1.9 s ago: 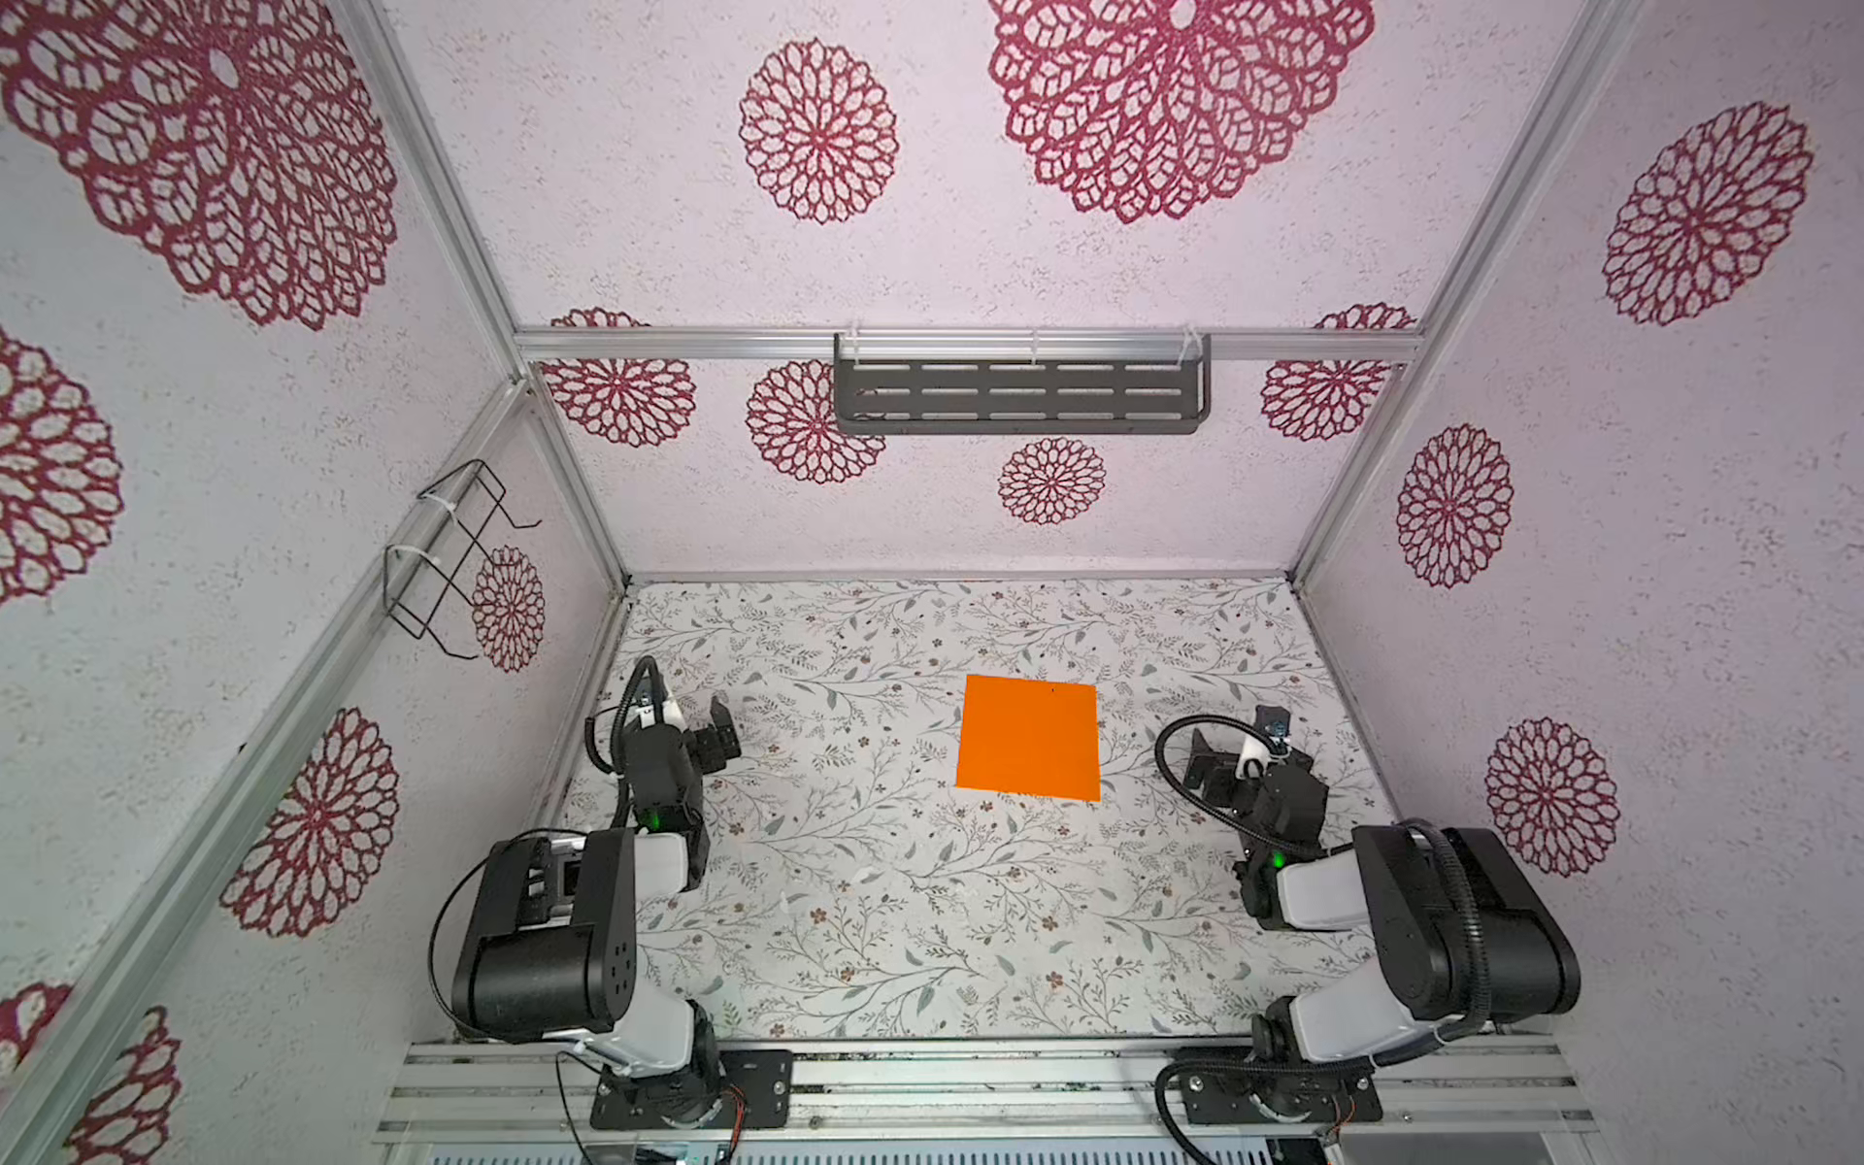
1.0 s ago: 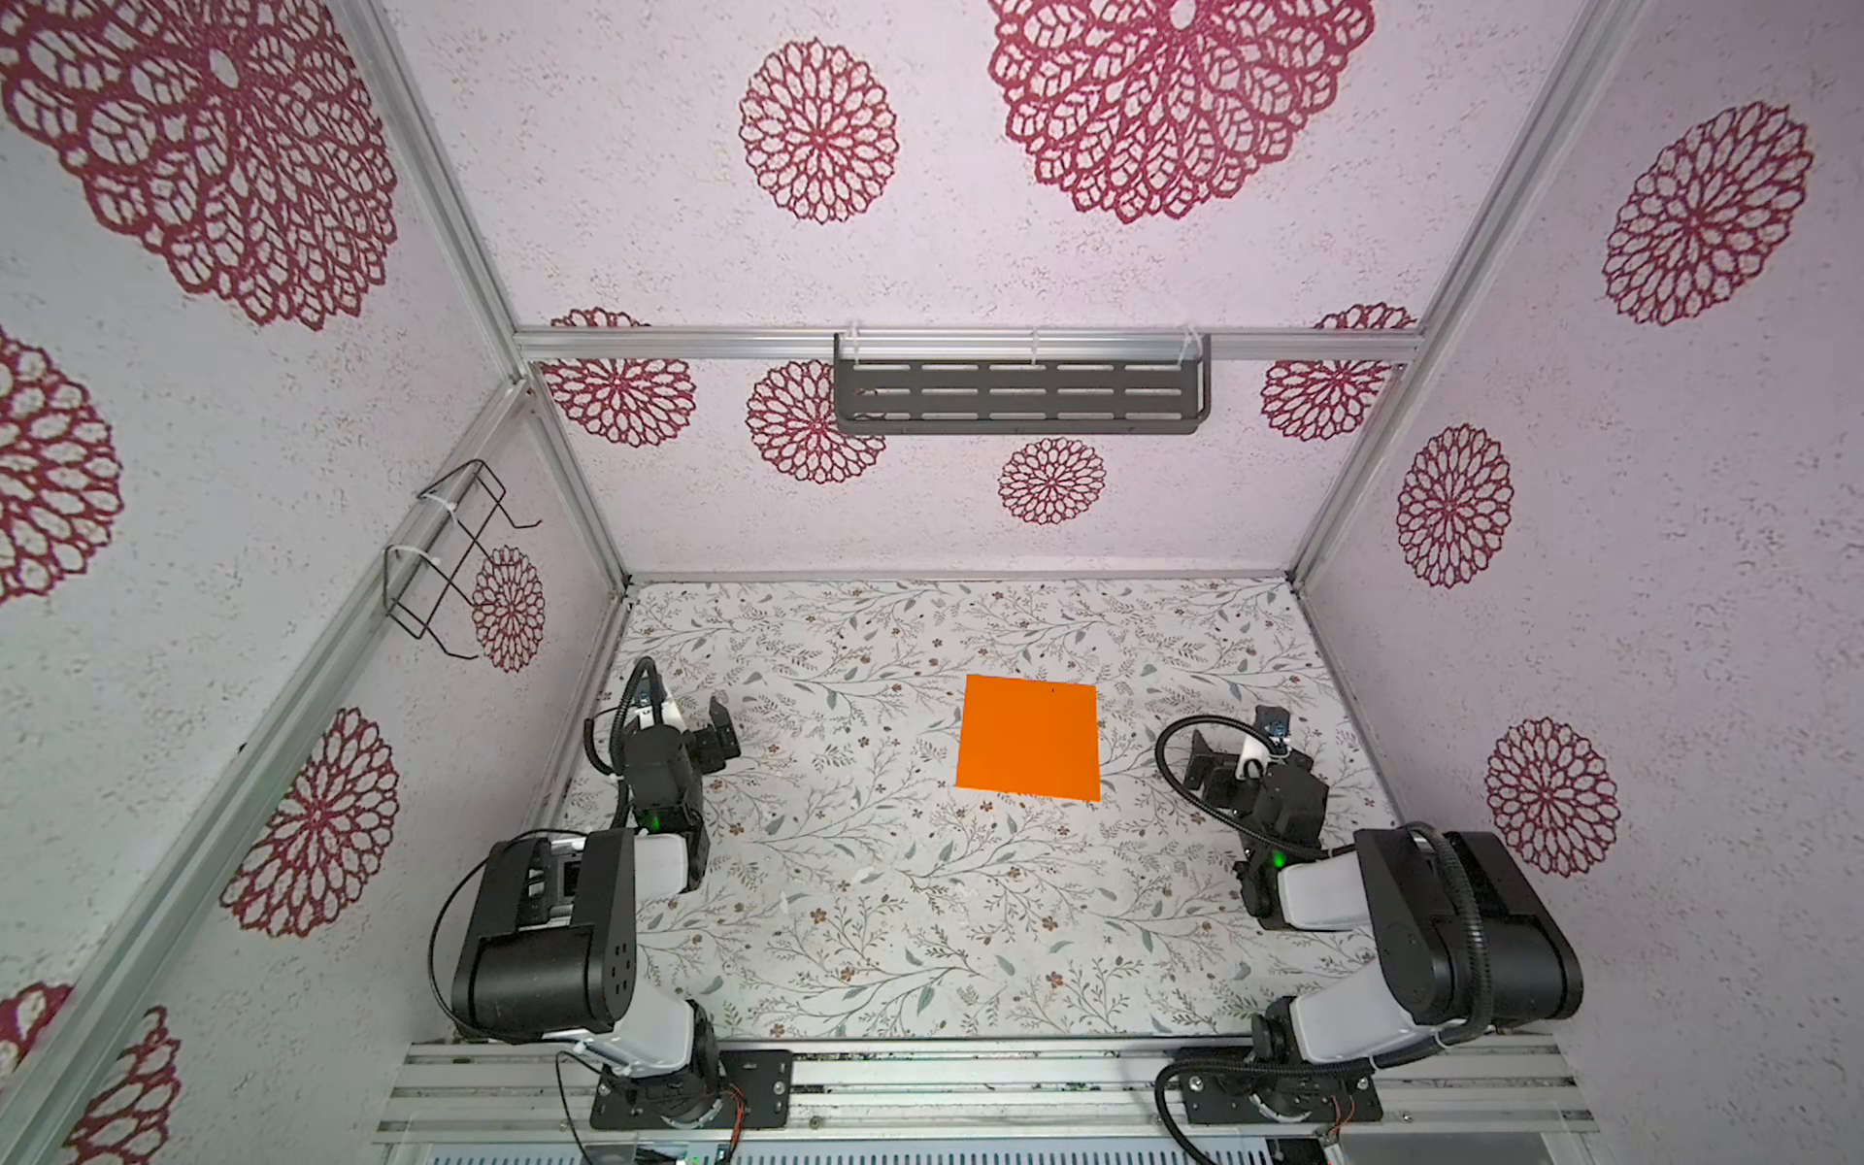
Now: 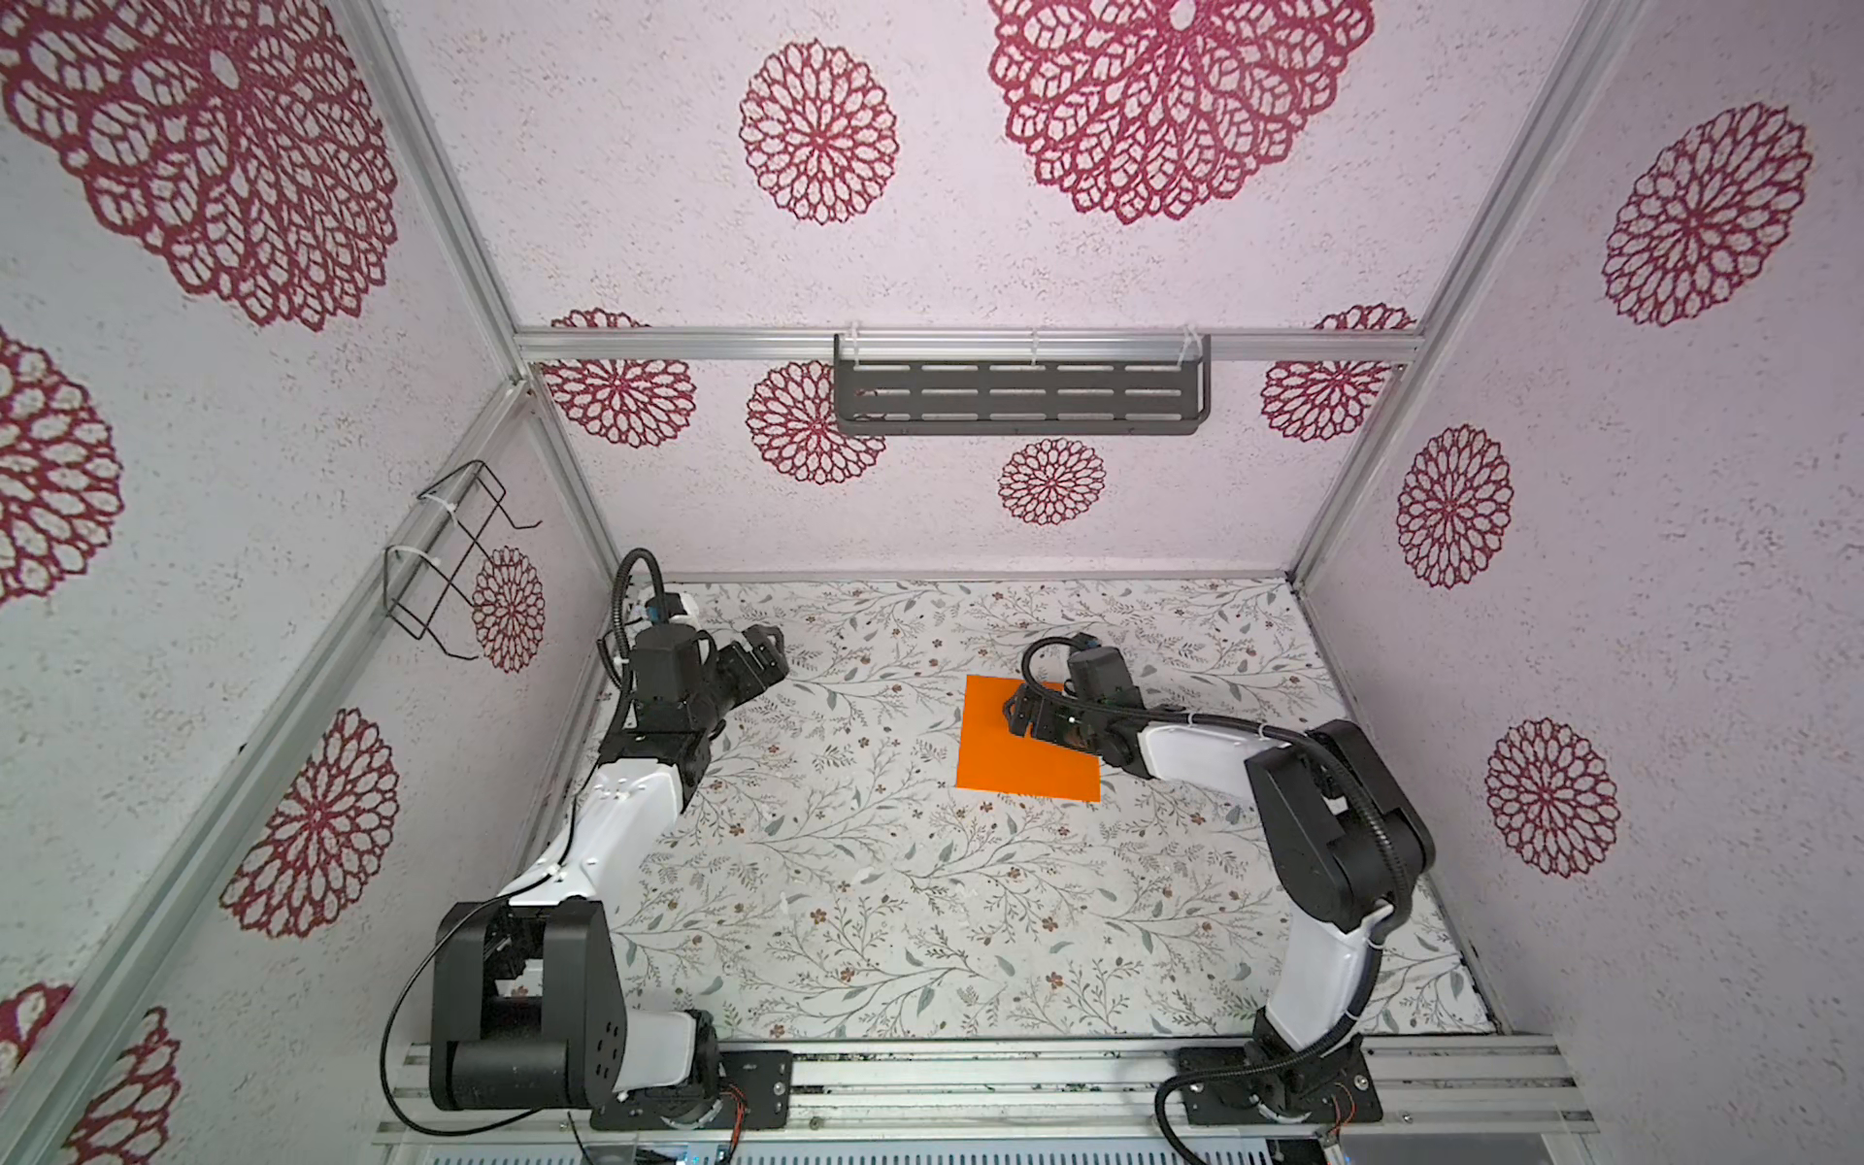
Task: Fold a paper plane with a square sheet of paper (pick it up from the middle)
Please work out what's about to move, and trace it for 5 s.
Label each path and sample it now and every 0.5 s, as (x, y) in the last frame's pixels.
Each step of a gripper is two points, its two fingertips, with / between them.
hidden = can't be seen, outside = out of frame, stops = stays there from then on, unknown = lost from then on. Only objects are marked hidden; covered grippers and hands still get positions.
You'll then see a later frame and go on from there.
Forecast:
orange paper sheet: (1028, 737) (979, 781) (950, 807) (950, 807) (950, 803) (951, 804) (958, 810) (958, 810) (952, 801) (938, 792) (941, 781)
robot's left gripper: (722, 663)/(777, 632) (749, 678)/(800, 646) (834, 744)/(877, 708) (891, 818)/(935, 785) (894, 823)/(939, 788) (895, 822)/(941, 786) (893, 815)/(939, 780) (906, 824)/(952, 789) (910, 823)/(955, 789) (914, 821)/(954, 790) (927, 796)/(942, 786)
robot's right gripper: (1008, 706)/(1061, 721) (965, 732)/(1014, 740) (958, 745)/(994, 752) (975, 781)/(1006, 786) (974, 784)/(1005, 790) (965, 782)/(994, 789) (977, 784)/(1008, 792) (985, 805)/(1015, 816) (974, 804)/(1000, 818) (950, 802)/(969, 813) (970, 781)/(989, 794)

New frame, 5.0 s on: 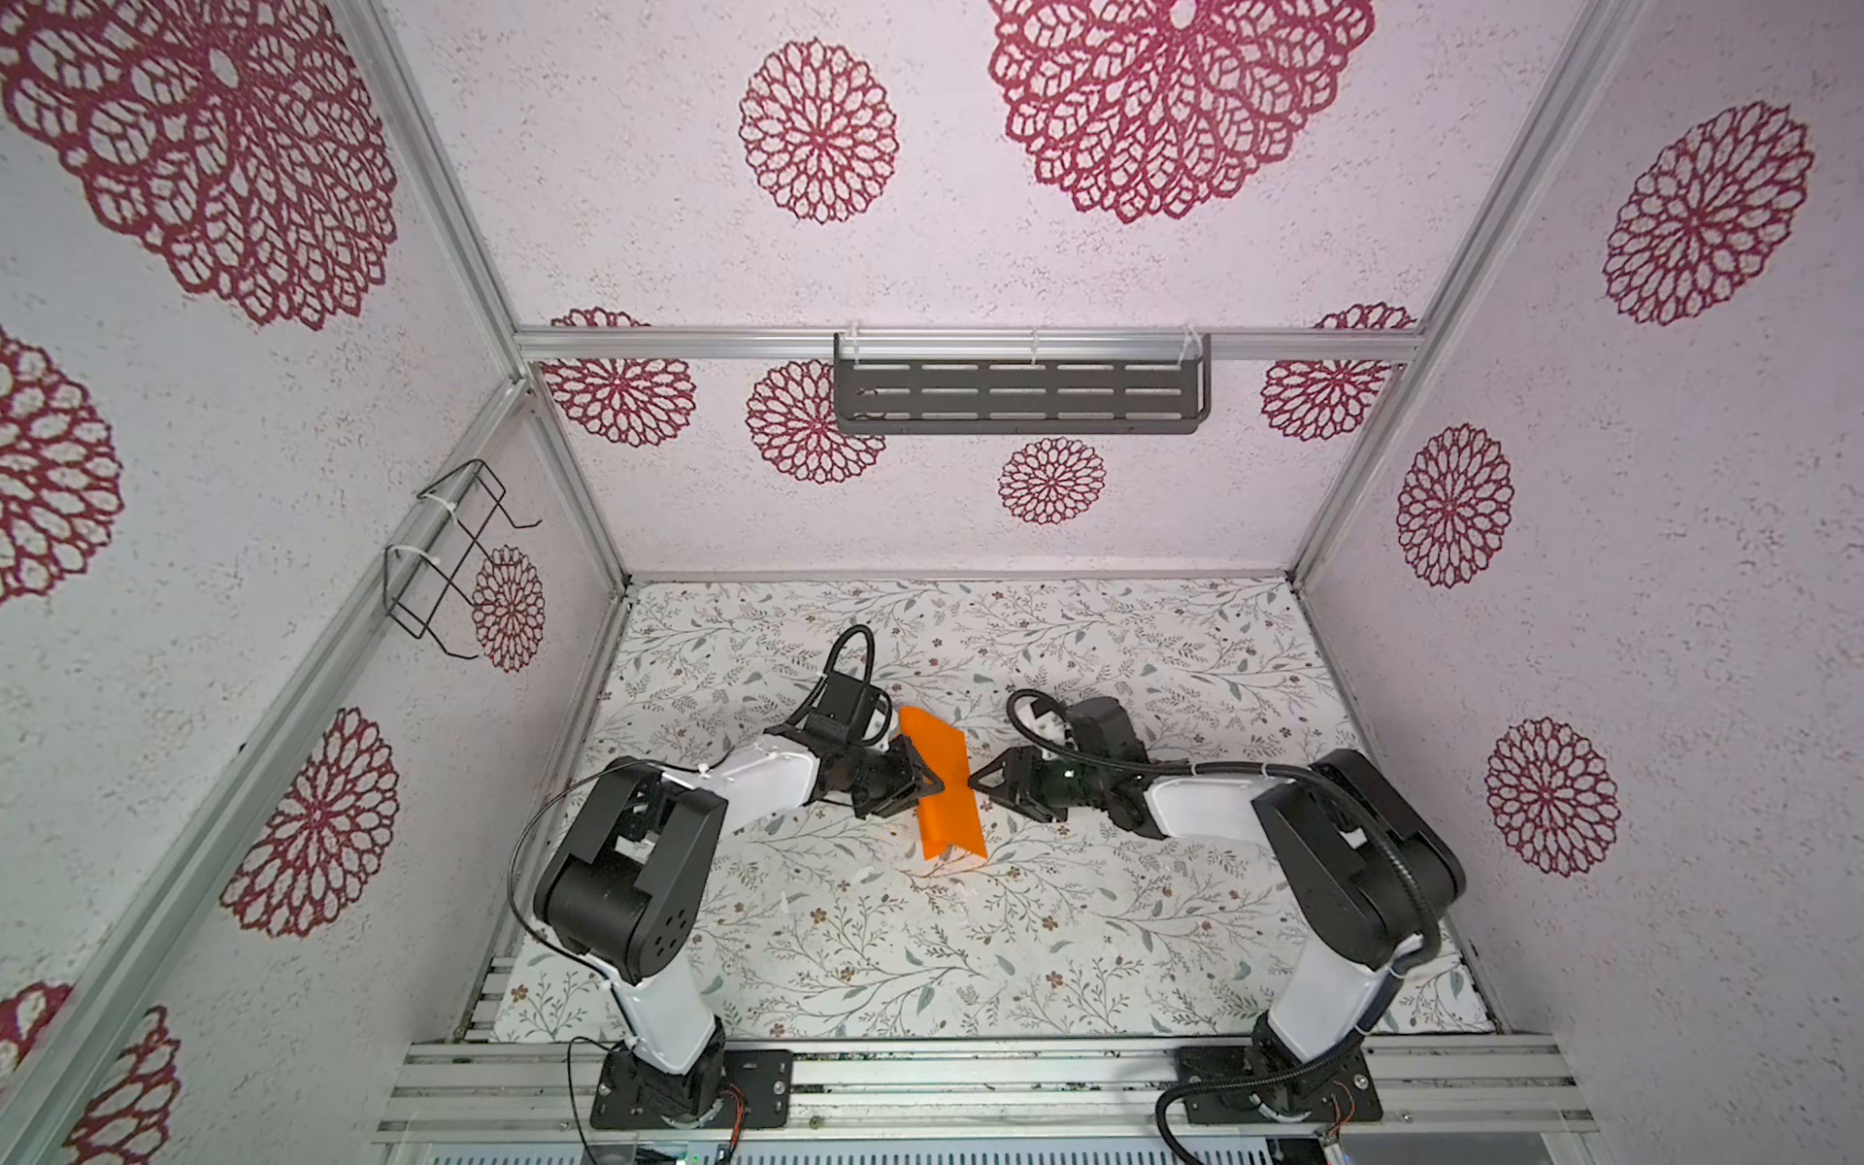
orange paper sheet: (941, 781) (955, 740) (955, 751) (949, 764) (933, 775) (918, 777) (913, 782) stops
robot's left gripper: (927, 795)/(942, 785) (942, 753)/(952, 745) (937, 761)/(947, 752) (930, 783)/(943, 772) (868, 792)/(911, 758) (854, 794)/(894, 763) (870, 801)/(901, 782) (871, 801)/(892, 790) stops
robot's right gripper: (970, 781)/(990, 794) (975, 734)/(1000, 753) (972, 730)/(987, 745) (976, 748)/(978, 750) (959, 756)/(960, 756) (934, 761)/(935, 762) (932, 765)/(933, 765) (929, 766)/(944, 773) (959, 728)/(1008, 741) (980, 728)/(1028, 744) (969, 731)/(1010, 745)

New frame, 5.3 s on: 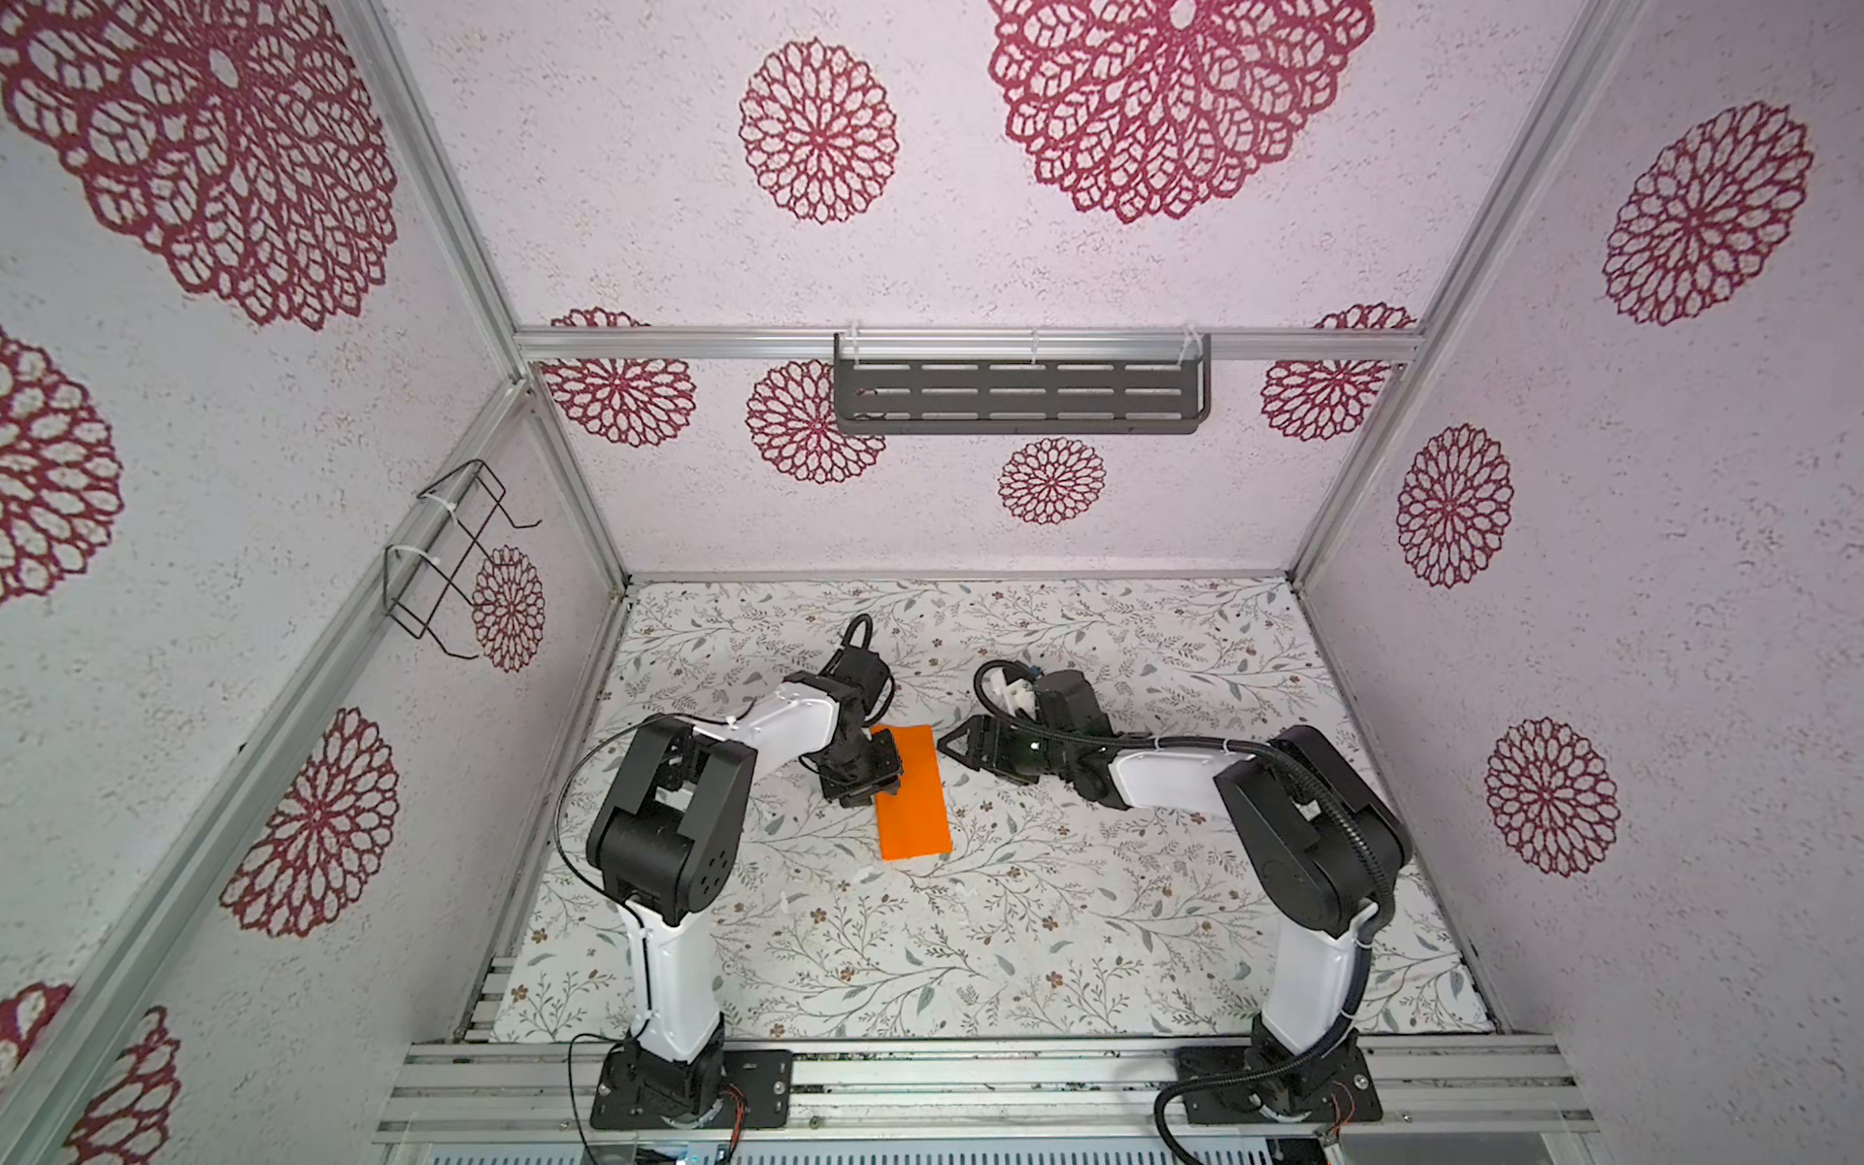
robot's left gripper: (869, 810)/(892, 801) (869, 811)/(892, 802) (870, 810)/(893, 801) (868, 796)/(897, 785) (902, 777)/(908, 773) (885, 804)/(886, 803) (862, 810)/(863, 810) (881, 783)/(882, 783) (855, 772)/(856, 772) (881, 765)/(882, 764) (862, 761)/(862, 761)
robot's right gripper: (939, 745)/(970, 757) (915, 762)/(925, 767) (922, 781)/(931, 785) stops

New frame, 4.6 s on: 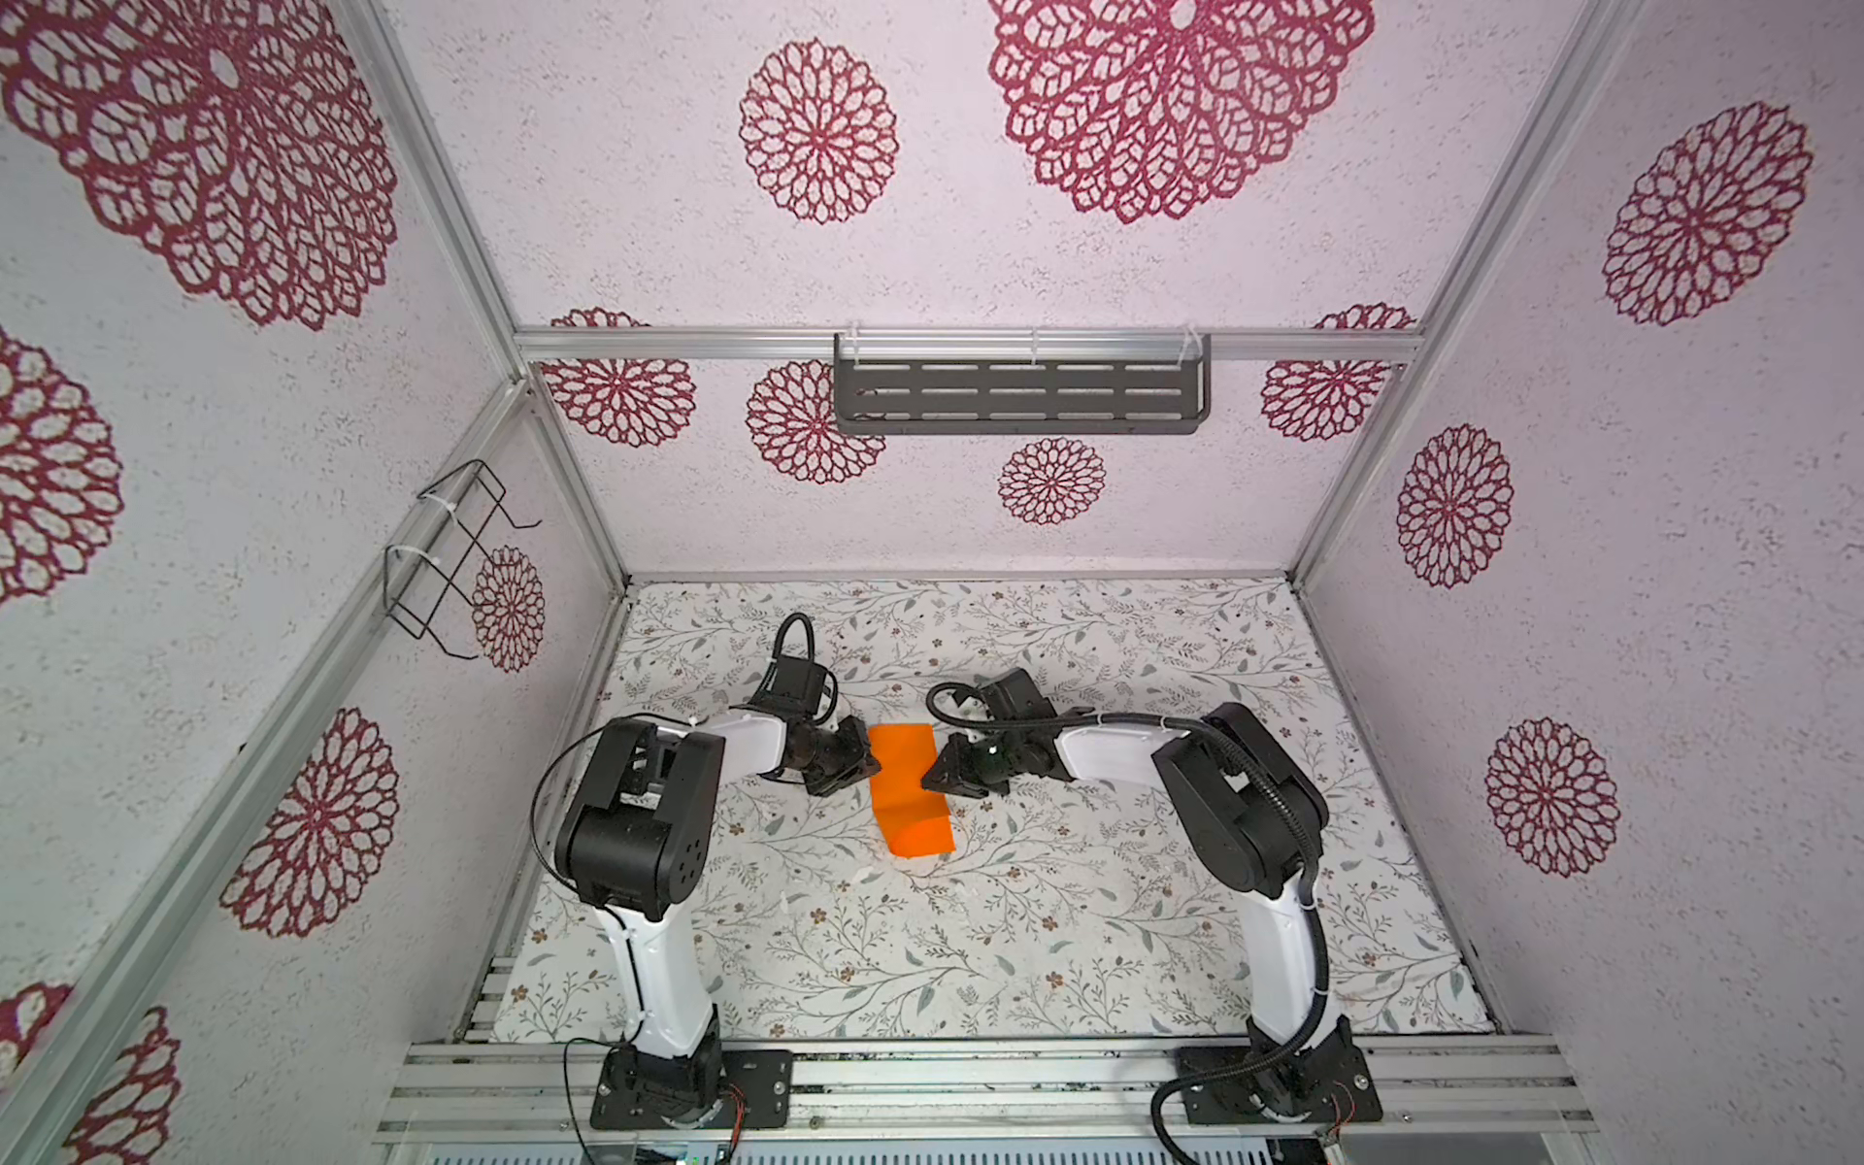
robot's left gripper: (875, 768)/(876, 767) (864, 756)/(865, 755) (876, 742)/(877, 742) (865, 743)/(865, 742) (874, 748)/(875, 747) (887, 826)/(889, 825) (869, 842)/(873, 840) (888, 835)/(891, 833) (874, 859)/(876, 858) (867, 838)/(889, 824) (886, 840)/(912, 821)
robot's right gripper: (926, 787)/(934, 789) (926, 787)/(934, 789) (926, 788)/(934, 790) (927, 787)/(935, 789) (927, 788)/(935, 789) (927, 788)/(934, 789) (927, 788)/(935, 789) (927, 788)/(935, 789) (927, 788)/(935, 789) (921, 783)/(933, 785) (928, 750)/(948, 754)

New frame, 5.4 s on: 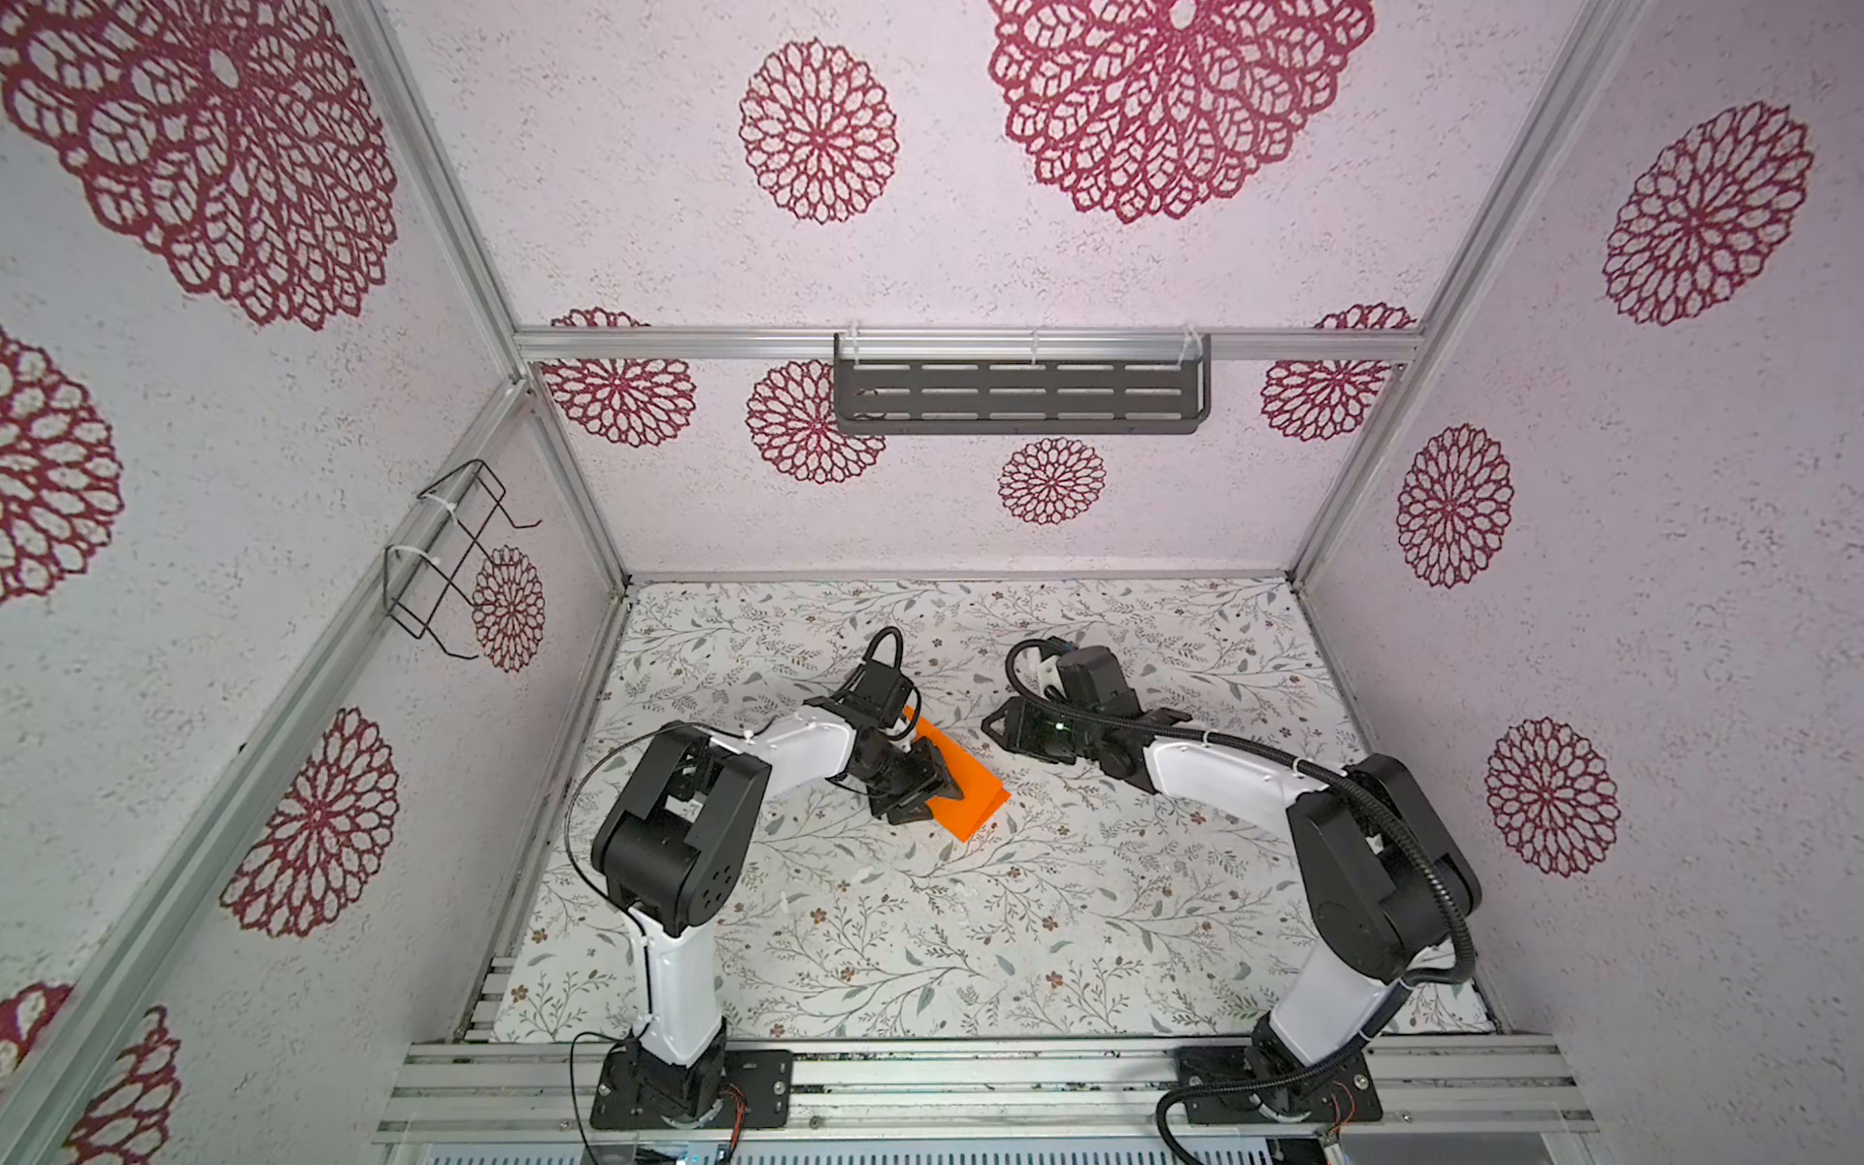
robot's left gripper: (933, 813)/(961, 795) (907, 780)/(927, 766) (908, 764)/(918, 758) stops
robot's right gripper: (982, 725)/(1003, 732) (993, 720)/(1013, 725) (926, 756)/(940, 757) (924, 786)/(933, 788) (929, 797)/(935, 799) (914, 789)/(919, 790) (928, 806)/(933, 807) (950, 824)/(956, 825) (937, 792)/(943, 794) (954, 805)/(961, 807) (967, 818)/(974, 820)

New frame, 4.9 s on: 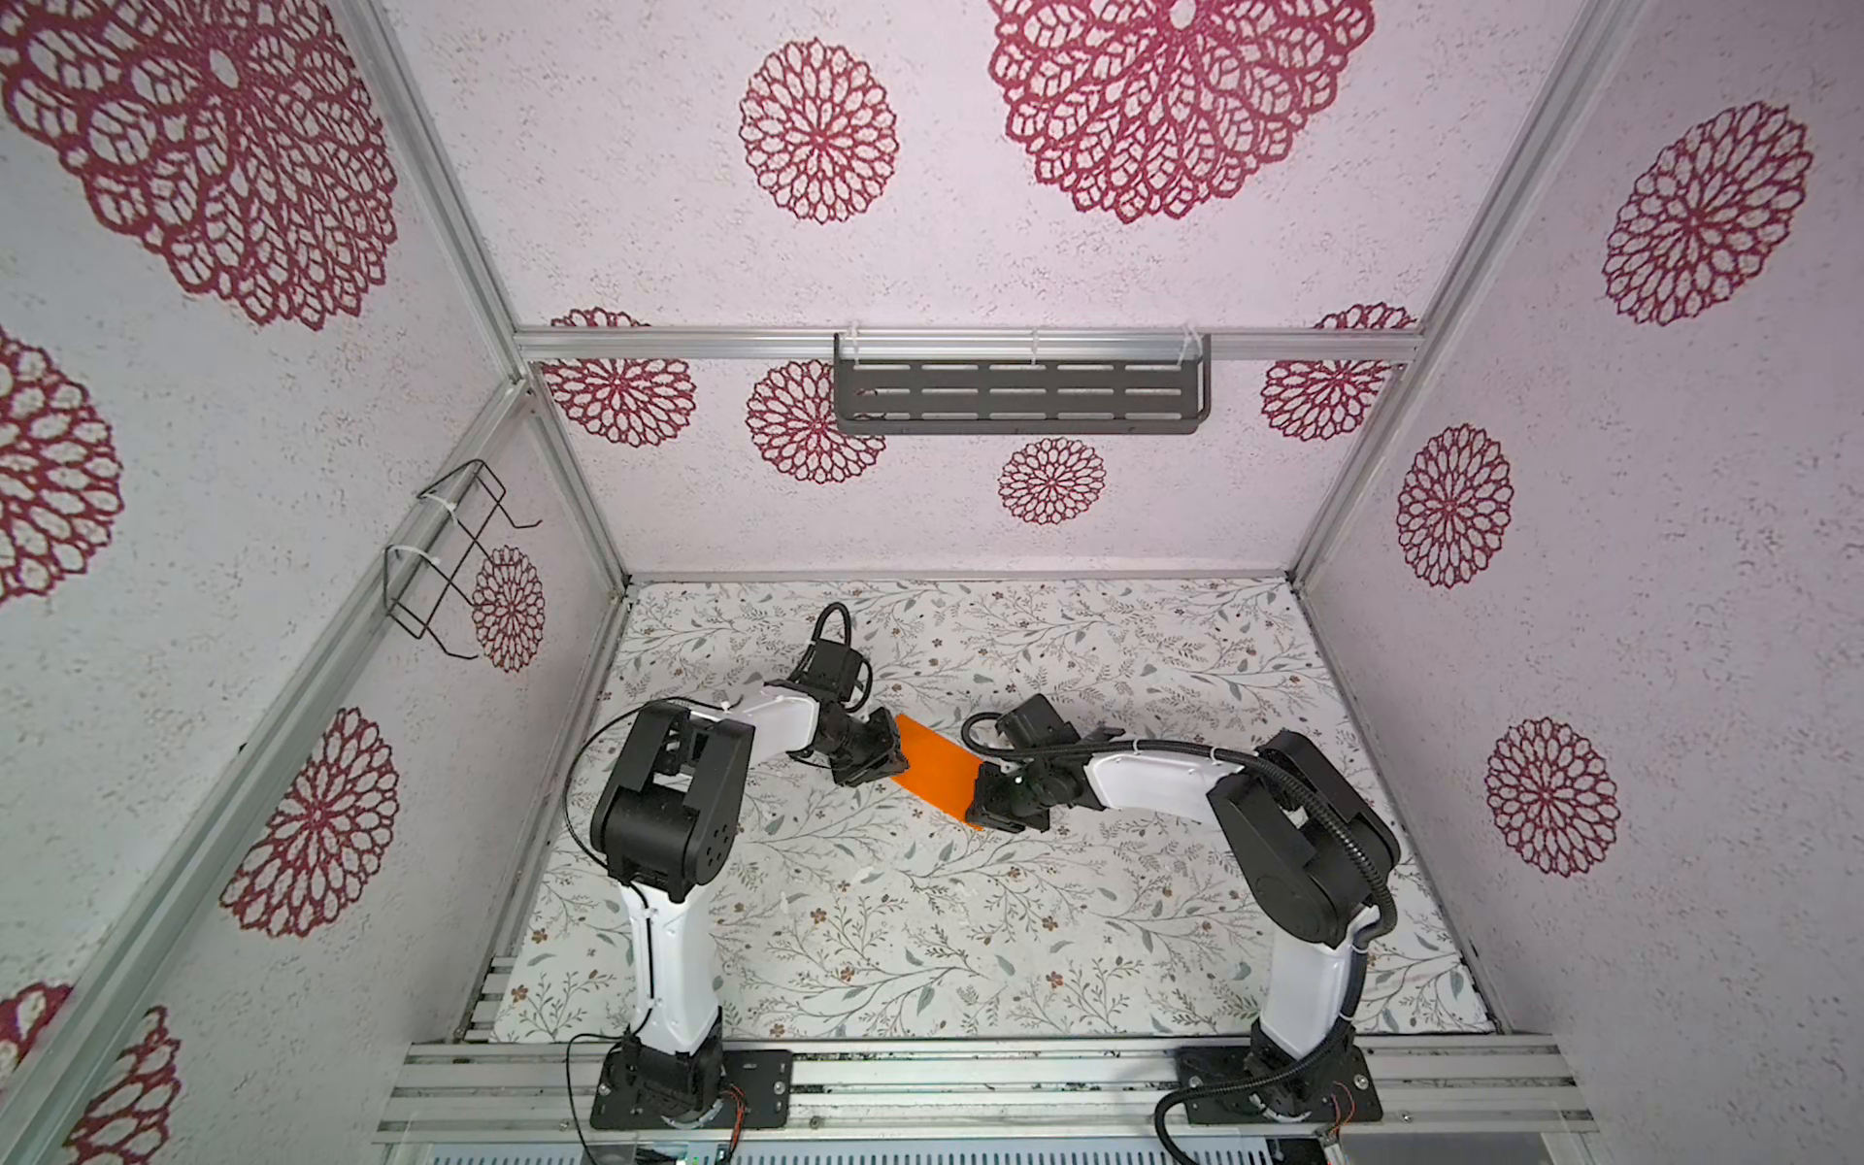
robot's left gripper: (902, 767)/(906, 764) (902, 767)/(906, 764) (902, 767)/(906, 764) (903, 767)/(907, 764) (903, 766)/(912, 760) (899, 761)/(907, 757) (891, 777)/(899, 773) (874, 769)/(883, 766) (848, 763)/(857, 761) (840, 762)/(866, 748) (865, 781)/(894, 756)
robot's right gripper: (967, 817)/(974, 820) (949, 801)/(955, 804) (960, 821)/(966, 823) (958, 808)/(965, 810) (950, 800)/(957, 802) (951, 799)/(959, 801) (951, 799)/(959, 801) (951, 799)/(959, 801) (951, 799)/(959, 801) (945, 737)/(969, 744) (975, 741)/(1005, 745)

